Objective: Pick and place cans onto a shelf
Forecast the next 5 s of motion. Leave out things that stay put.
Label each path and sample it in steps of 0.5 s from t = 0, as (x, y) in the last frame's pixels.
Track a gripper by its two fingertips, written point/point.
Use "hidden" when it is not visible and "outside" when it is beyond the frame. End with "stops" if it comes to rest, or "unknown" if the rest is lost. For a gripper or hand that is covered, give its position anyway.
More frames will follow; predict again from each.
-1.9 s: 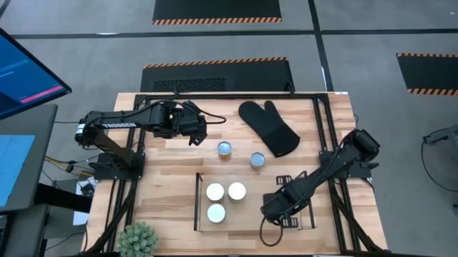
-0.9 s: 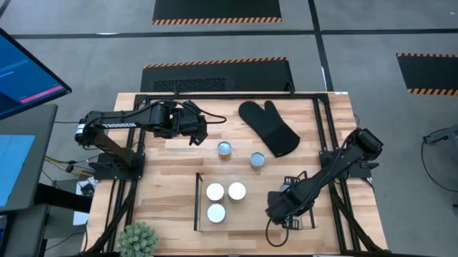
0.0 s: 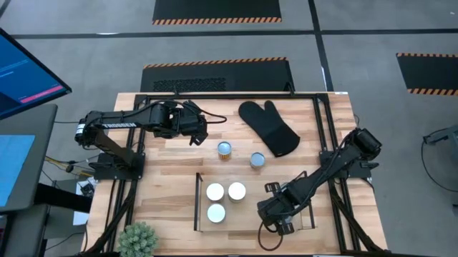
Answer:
robot's left gripper: (193, 118)/(193, 118) (193, 118)/(193, 118) (193, 118)/(193, 118) (193, 118)/(193, 118) (193, 118)/(193, 118) (190, 117)/(190, 117) (188, 127)/(188, 127) (187, 141)/(187, 141) (187, 147)/(187, 147) stops
robot's right gripper: (273, 218)/(272, 214) (276, 221)/(275, 217) (279, 220)/(278, 216) (276, 205)/(275, 201) (258, 172)/(257, 169) (230, 149)/(230, 146) (219, 144)/(220, 140) (218, 146)/(219, 139) (219, 150)/(221, 145) (219, 147)/(221, 142) (219, 141)/(221, 136)

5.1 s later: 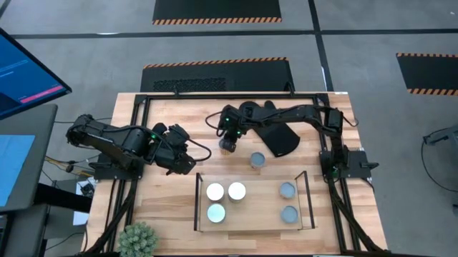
can with orange label: (225, 146) (225, 148) (226, 151) (228, 153) (229, 143) (245, 146) hidden hidden hidden hidden hidden
robot's left gripper: (187, 146)/(187, 146) (187, 143)/(187, 143) (189, 143)/(189, 143) (198, 140)/(198, 140) (204, 142)/(204, 142) (213, 134)/(213, 134) (213, 129)/(213, 129) stops
robot's right gripper: (222, 141)/(223, 136) (226, 145)/(228, 140) (227, 147)/(229, 142) (228, 147)/(228, 147) (232, 134)/(232, 134) (248, 138)/(248, 138) (265, 167)/(265, 167) (264, 182)/(264, 182) (262, 185)/(262, 184) stops

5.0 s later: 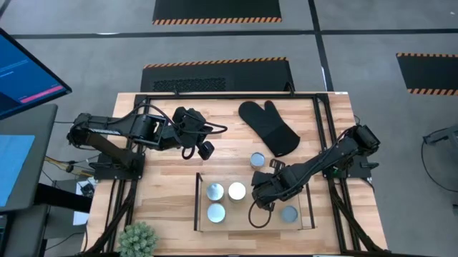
robot's right gripper: (263, 186)/(264, 184) (264, 188)/(264, 186) (263, 188)/(264, 185) (263, 188)/(264, 184) (262, 188)/(264, 180) (262, 177)/(264, 170) (255, 160)/(257, 154) (256, 153)/(258, 148) (255, 155)/(256, 150) (254, 157)/(256, 152) (252, 156)/(252, 156)

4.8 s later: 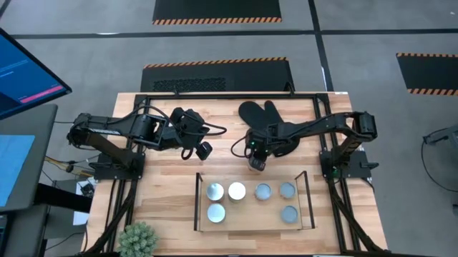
can with pale label: (255, 163) (250, 163) (258, 181) (263, 199) (264, 214) (266, 218) stops
robot's right gripper: (253, 158)/(255, 154) (250, 156)/(250, 156) (266, 166)/(266, 165) (264, 193)/(264, 193) (265, 211)/(265, 211) (268, 211)/(268, 211) (266, 210)/(266, 210) (267, 211)/(268, 209) (266, 211)/(269, 206) (274, 184)/(277, 179) (285, 151)/(287, 146)

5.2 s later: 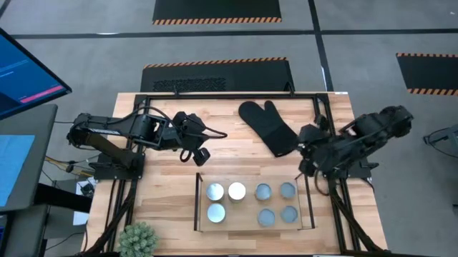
robot's left gripper: (209, 137)/(209, 137) (213, 135)/(213, 136) (198, 119)/(198, 119) (196, 144)/(196, 144) (195, 150)/(195, 150) (195, 148)/(195, 148) (189, 151)/(189, 151) (189, 159)/(189, 159) (187, 157)/(187, 157) (180, 154)/(180, 154) (178, 149)/(178, 149)
robot's right gripper: (291, 146)/(293, 141) (301, 135)/(303, 129) (325, 119)/(325, 115) (318, 140)/(316, 136) (314, 158)/(311, 153) (319, 179)/(314, 174) (315, 177)/(311, 171) (301, 169)/(298, 163) (296, 164)/(294, 159) (293, 158)/(292, 153) (292, 155)/(290, 150)

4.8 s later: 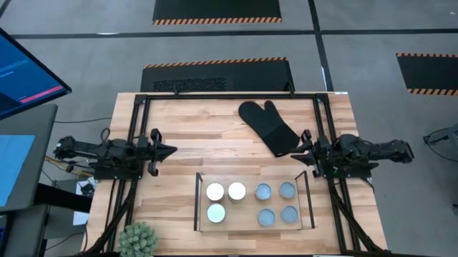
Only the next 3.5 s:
robot's right gripper: (292, 156)/(290, 151) (292, 153)/(290, 149) (288, 151)/(287, 146) (288, 145)/(288, 141) stops

